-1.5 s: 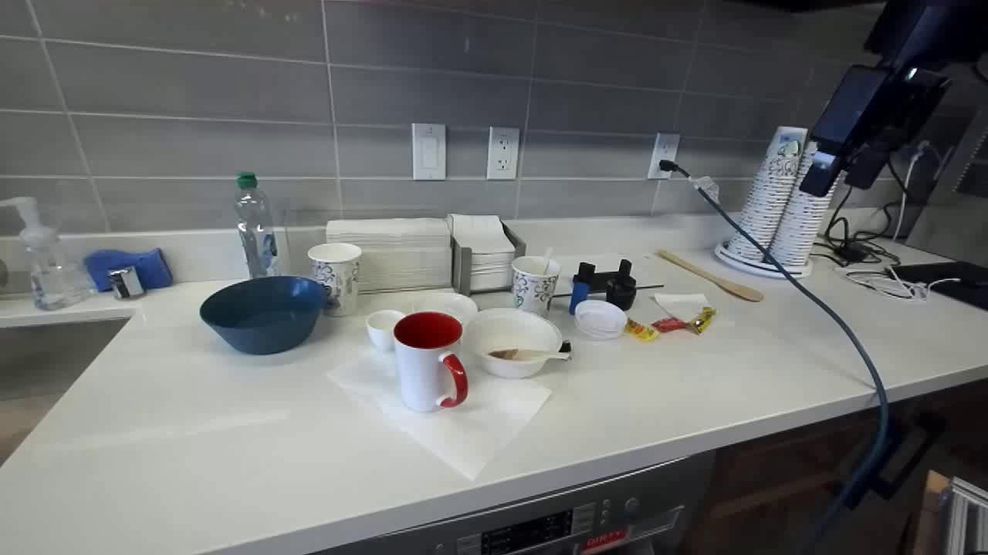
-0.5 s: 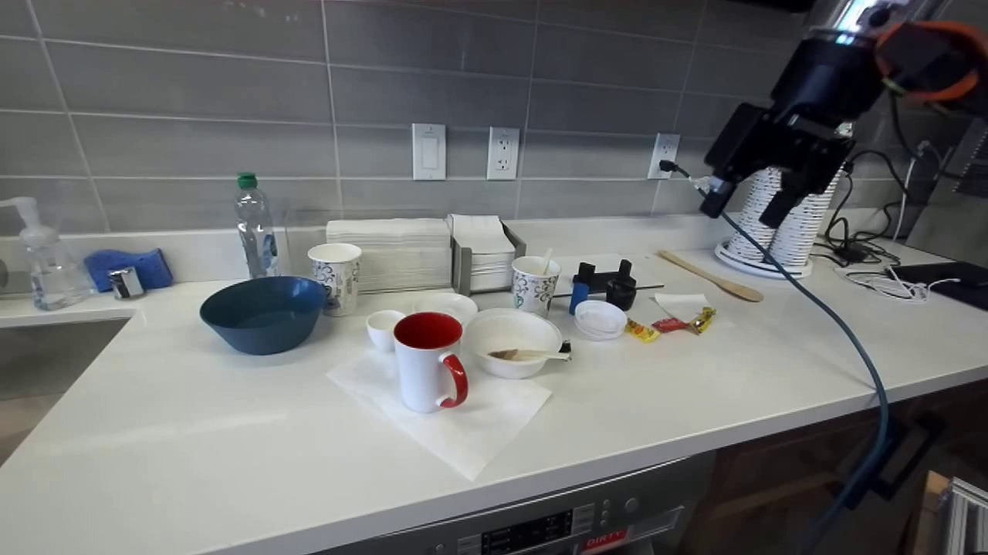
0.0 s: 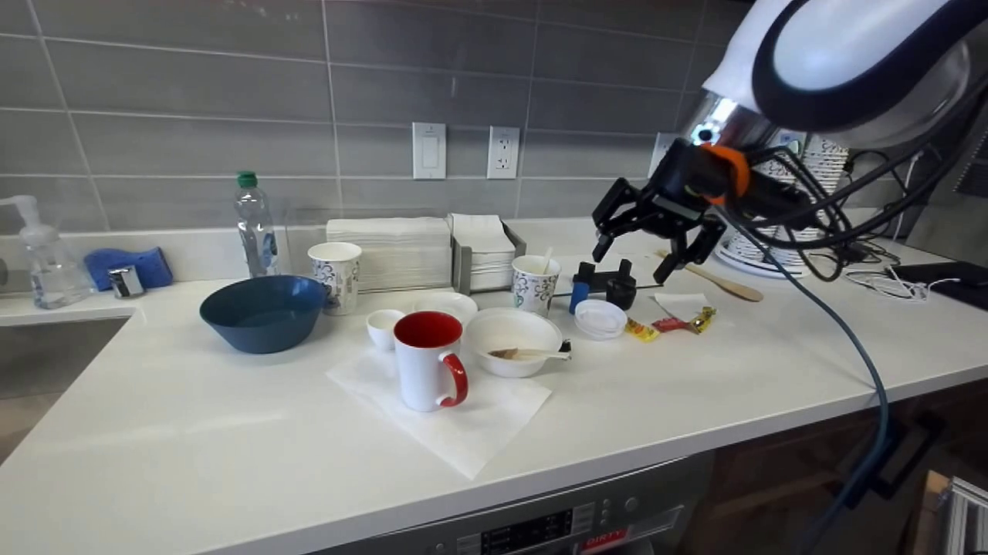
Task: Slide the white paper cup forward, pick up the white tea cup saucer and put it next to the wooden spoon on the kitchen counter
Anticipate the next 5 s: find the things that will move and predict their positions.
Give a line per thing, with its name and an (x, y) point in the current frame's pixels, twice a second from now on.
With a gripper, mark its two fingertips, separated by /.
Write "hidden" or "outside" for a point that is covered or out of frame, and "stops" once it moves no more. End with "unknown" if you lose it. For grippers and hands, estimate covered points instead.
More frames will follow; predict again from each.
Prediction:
gripper: (655, 279)/(598, 260) (599, 306)/(545, 283) (559, 297)/(529, 283) (539, 295)/(536, 294) (539, 296)/(539, 296) (539, 313)/(539, 313) (533, 324)/(533, 324) (521, 318)/(521, 318) (531, 309)/(531, 309) (536, 302)/(535, 302) (541, 305)/(541, 305)

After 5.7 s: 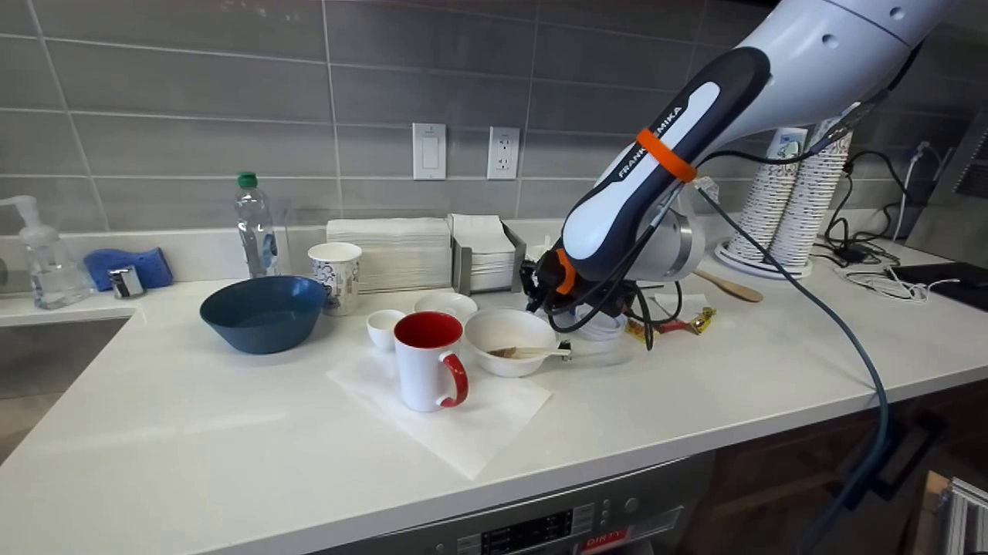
gripper: (528, 311)/(528, 311) (518, 324)/(518, 324) (523, 330)/(523, 330) (527, 336)/(527, 335) (537, 332)/(537, 331) (520, 293)/(516, 291) (522, 291)/(497, 272) (531, 292)/(497, 266) (525, 314)/(487, 286) (503, 323)/(466, 294) (493, 325)/(458, 296)

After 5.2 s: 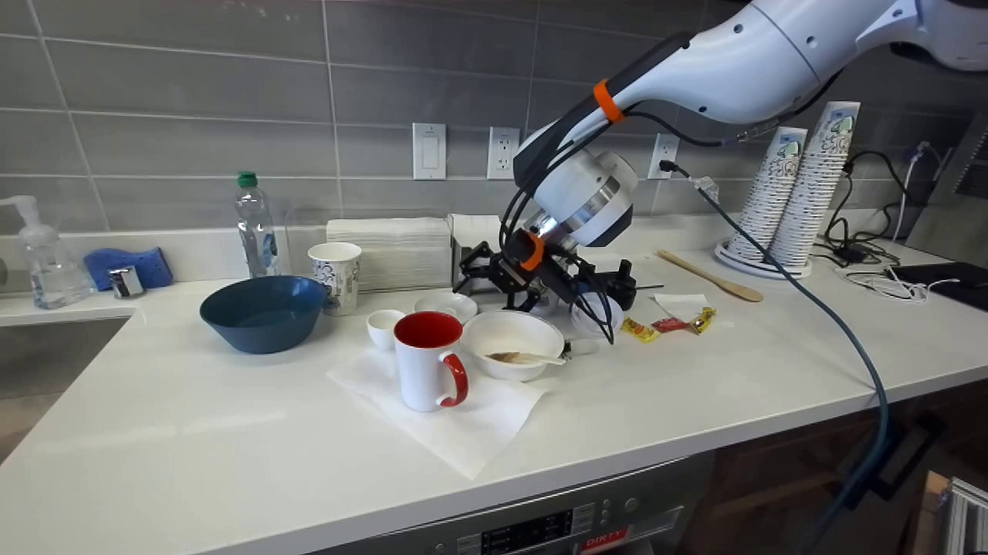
white saucer: (446, 310) (443, 309) (440, 309) (437, 308) (434, 307) (428, 301) (437, 287) (455, 273) (508, 242) (570, 207) (618, 195)
gripper: (491, 324)/(456, 295) (487, 322)/(453, 292) (473, 319)/(455, 303) (466, 315)/(461, 311) (465, 314)/(462, 312) (462, 308)/(460, 306) (468, 296)/(466, 294) (486, 282)/(484, 280) (527, 252)/(525, 250) (604, 203)/(603, 200) (651, 208)/(649, 205)

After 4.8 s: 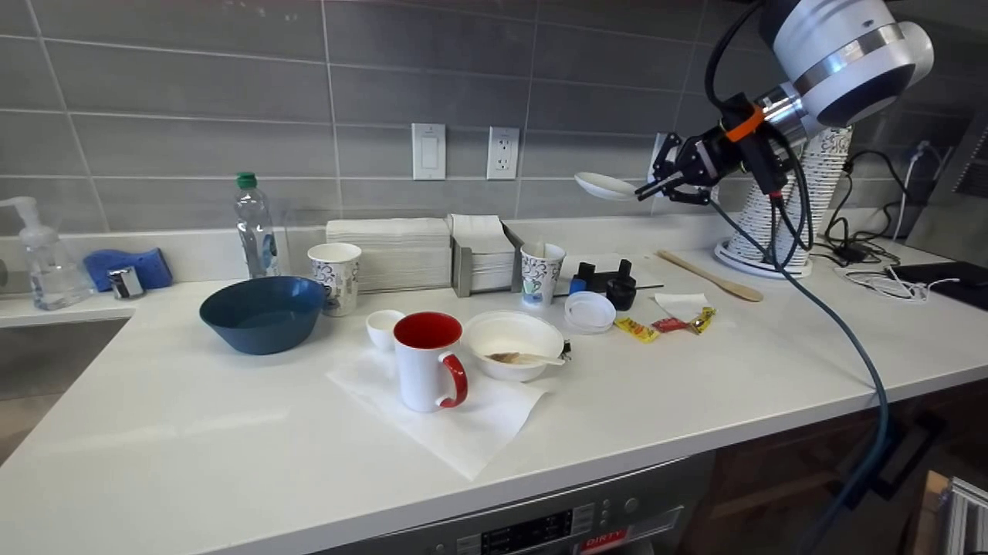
white saucer: (607, 187) (631, 205) (638, 214) (658, 227) (679, 236) (689, 249) (695, 268) (696, 273) (695, 276) stops
gripper: (639, 200)/(637, 197) (662, 219)/(660, 217) (662, 223)/(660, 220) (685, 239)/(683, 236) (700, 247)/(699, 244) (707, 258)/(706, 255) (709, 279)/(708, 276) (710, 280)/(709, 278) (709, 284)/(708, 282) (703, 284)/(703, 282) (703, 292)/(702, 290)

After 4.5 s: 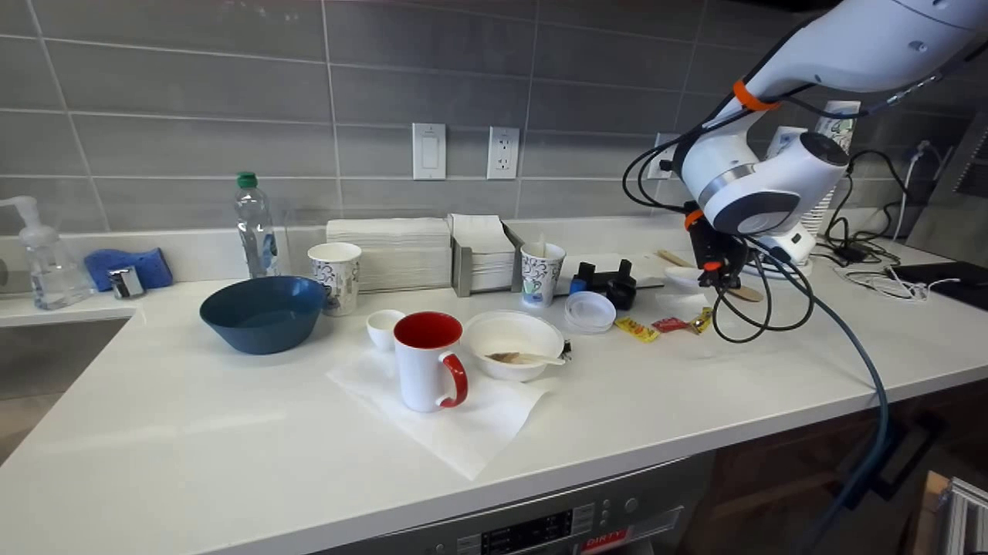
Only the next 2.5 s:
gripper: (703, 285)/(703, 282) (702, 292)/(702, 290) (702, 298)/(699, 288) (702, 301)/(698, 286) (724, 298)/(707, 265) (736, 290)/(705, 255)

